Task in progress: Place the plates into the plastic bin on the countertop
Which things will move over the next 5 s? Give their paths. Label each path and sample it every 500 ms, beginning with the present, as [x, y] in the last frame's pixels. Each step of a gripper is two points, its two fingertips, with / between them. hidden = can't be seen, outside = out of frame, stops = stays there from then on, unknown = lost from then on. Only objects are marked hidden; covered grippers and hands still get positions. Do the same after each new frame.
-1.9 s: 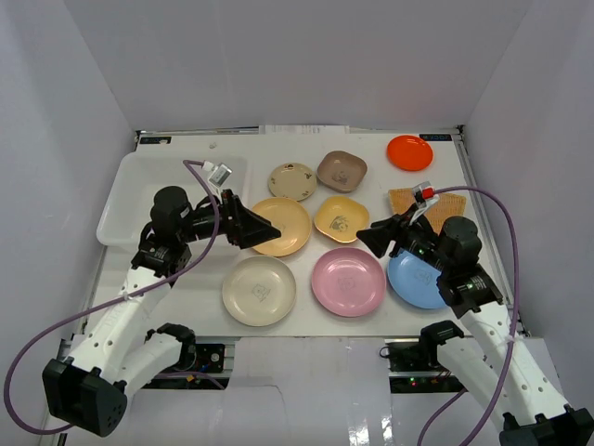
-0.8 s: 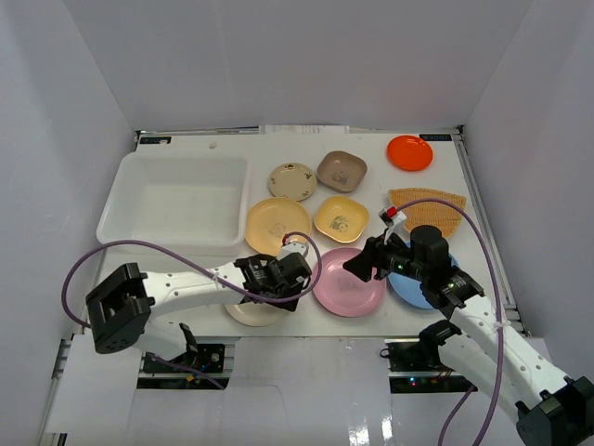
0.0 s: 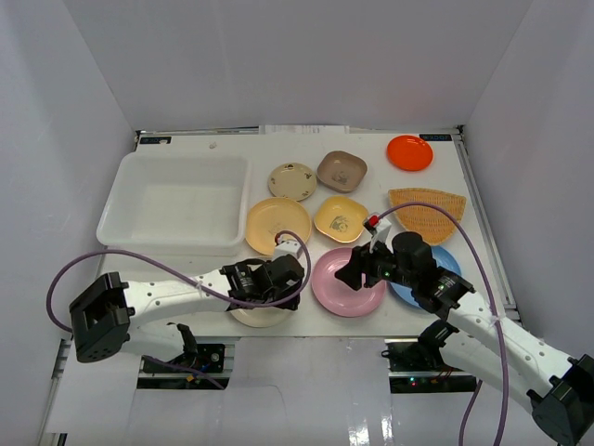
large cream plate: [262, 292] [257, 294] [271, 279] [243, 187] [195, 198] [189, 209] [188, 210] [188, 210] [188, 210] hidden hidden
pink plate: [348, 282] [348, 282] [348, 282] [348, 282] [348, 282] [345, 277] [288, 224] [203, 188] [189, 185] [185, 203] [184, 211]
robot's left gripper: [283, 296]/[299, 300] [288, 307]/[293, 309] [293, 279]/[294, 280] [244, 157]/[246, 157] [210, 170]/[212, 169] [200, 181]/[228, 176] [195, 143]/[224, 141] [96, 179]/[124, 185] [113, 177]/[142, 180] [168, 153]/[195, 154] [295, 230]/[316, 234]
robot's right gripper: [335, 274]/[346, 266] [332, 282]/[343, 273] [327, 297]/[341, 285] [324, 307]/[338, 293] [322, 307]/[336, 292] [321, 300]/[321, 299] [268, 258]/[268, 258] [193, 226]/[193, 226] [177, 219]/[181, 210] [212, 198]/[222, 184] [356, 252]/[373, 249]

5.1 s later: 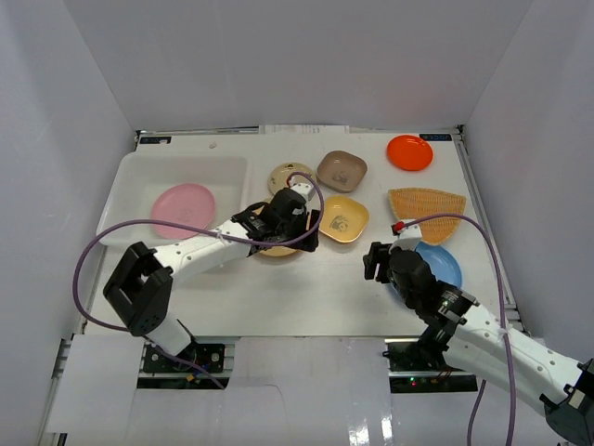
round yellow plate: [278, 226] [278, 226] [269, 234] [251, 230] [213, 220] [185, 212] [179, 210] [176, 210] hidden [176, 210] hidden
blue plate: [424, 275] [424, 275] [425, 275] [414, 274] [381, 269] [337, 249] [270, 204] [190, 191] [179, 207] stops
robot's left gripper: [294, 237]/[317, 243] [288, 250]/[309, 260] [298, 247]/[298, 247] [301, 205]/[301, 205] [223, 183]/[223, 183] [204, 193]/[234, 192] [167, 152]/[202, 145] [121, 167]/[154, 166] [143, 162]/[175, 161] [244, 181]/[266, 178] [302, 229]/[321, 239]
robot's right gripper: [364, 257]/[385, 255] [381, 269]/[402, 270] [387, 276]/[403, 278] [389, 271]/[390, 271] [362, 260]/[363, 260] [324, 258]/[324, 258] [254, 218]/[254, 218] [178, 217]/[178, 217] [173, 230]/[180, 212] [340, 168]/[356, 166] [443, 224]/[459, 244]

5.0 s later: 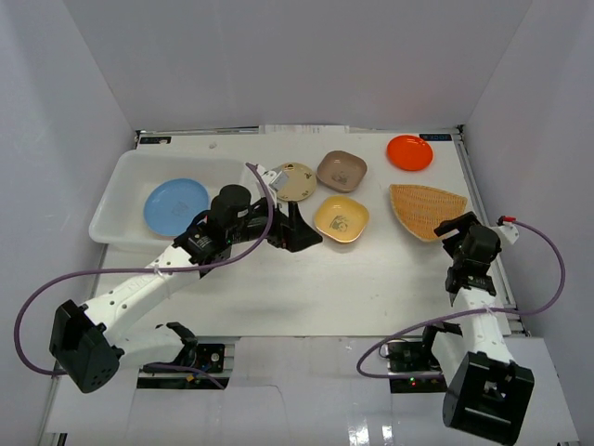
fan-shaped wicker plate: [428, 210] [428, 210] [349, 181] [255, 157] [181, 179] [171, 197] [170, 203] stops
square yellow dish: [341, 219] [341, 219] [341, 219] [341, 219] [341, 219] [341, 219] [341, 219] [341, 219] [341, 219] [340, 214] [328, 191]
square brown dish: [342, 171] [342, 171] [342, 171] [342, 171] [342, 171] [342, 171] [342, 171] [342, 171] [342, 171] [345, 171] [361, 169]
robot's left gripper: [302, 229]/[321, 238] [290, 231]/[309, 248] [278, 219]/[298, 238] [243, 176]/[267, 199] [209, 169]/[240, 185] [222, 167]/[256, 175] [250, 168]/[280, 171] [298, 206]/[321, 206] [308, 218]/[330, 218] [318, 214]/[319, 214] [305, 200]/[306, 201]
robot's right gripper: [444, 222]/[460, 242] [428, 228]/[431, 237] [438, 220]/[438, 221] [280, 173]/[281, 173] [205, 190]/[205, 190] [196, 195]/[206, 197] [259, 175]/[267, 177] [364, 169]/[377, 173] [356, 172]/[371, 175] [363, 178]/[366, 180] [382, 176]/[382, 176]

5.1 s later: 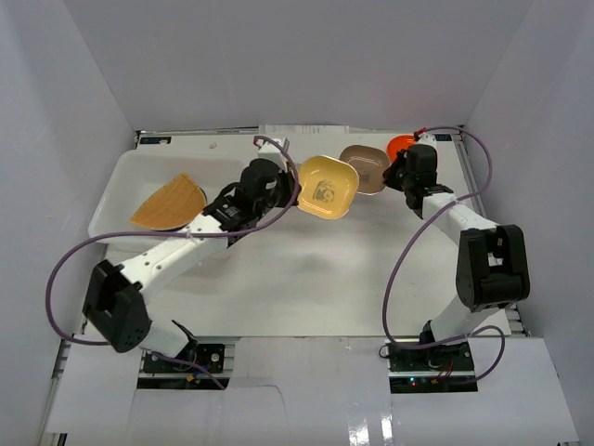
square yellow dish: [326, 187] [196, 174] [172, 198] [166, 196] [166, 196] [166, 196] hidden hidden hidden hidden hidden
square brown dish: [364, 169] [326, 170] [241, 160] [204, 171] [182, 181] [169, 189] [166, 190] stops
small patterned beige plate: hidden [292, 182] [292, 182] [292, 182] [292, 182] [292, 182] [292, 182] [292, 182] [295, 179] [307, 177] [304, 176]
robot's left gripper: [297, 186]/[298, 186] [171, 190]/[171, 190] [156, 217]/[159, 213] [149, 207]/[162, 190] [177, 162]/[198, 149] [187, 163]/[208, 152] [279, 176]/[290, 174] [281, 210]/[302, 196] [285, 200]/[296, 188] [289, 189]/[289, 189] [292, 192]/[292, 192]
robot's right gripper: [385, 173]/[385, 173] [349, 170]/[349, 170] [261, 150]/[261, 150] [226, 162]/[226, 162] [199, 176]/[199, 176] [188, 184]/[205, 181] [358, 132]/[358, 132] [417, 178]/[425, 188] [420, 166]/[424, 177] [420, 163]/[420, 165] [415, 177]/[415, 177]

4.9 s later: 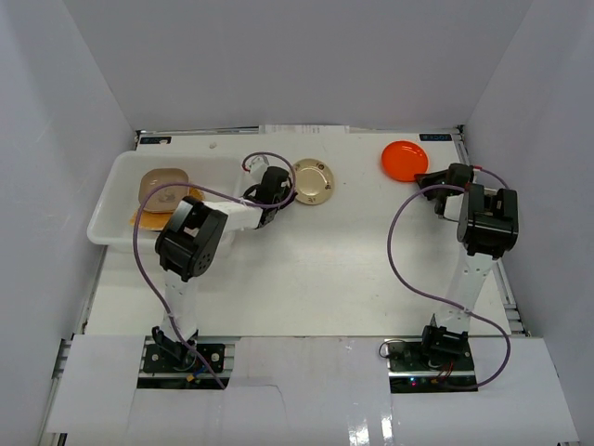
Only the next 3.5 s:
small patterned beige plate: [311, 181] [260, 146] [163, 186] [162, 190] stops
small orange plate: [405, 161] [376, 147] [268, 153] [199, 164] [172, 184] [164, 190] stops
robot's left gripper: [292, 191]/[292, 191] [236, 164]/[236, 164] [146, 204]/[146, 204] [134, 196]/[147, 171] [173, 156]/[191, 143] [182, 157]/[200, 145] [214, 182]/[229, 187] [236, 220]/[247, 230]
robot's right gripper: [416, 175]/[416, 175] [393, 162]/[393, 162] [292, 157]/[292, 157] [221, 161]/[221, 161] [196, 183]/[196, 183] [188, 179]/[208, 179] [276, 212]/[299, 199] [332, 246]/[356, 232]

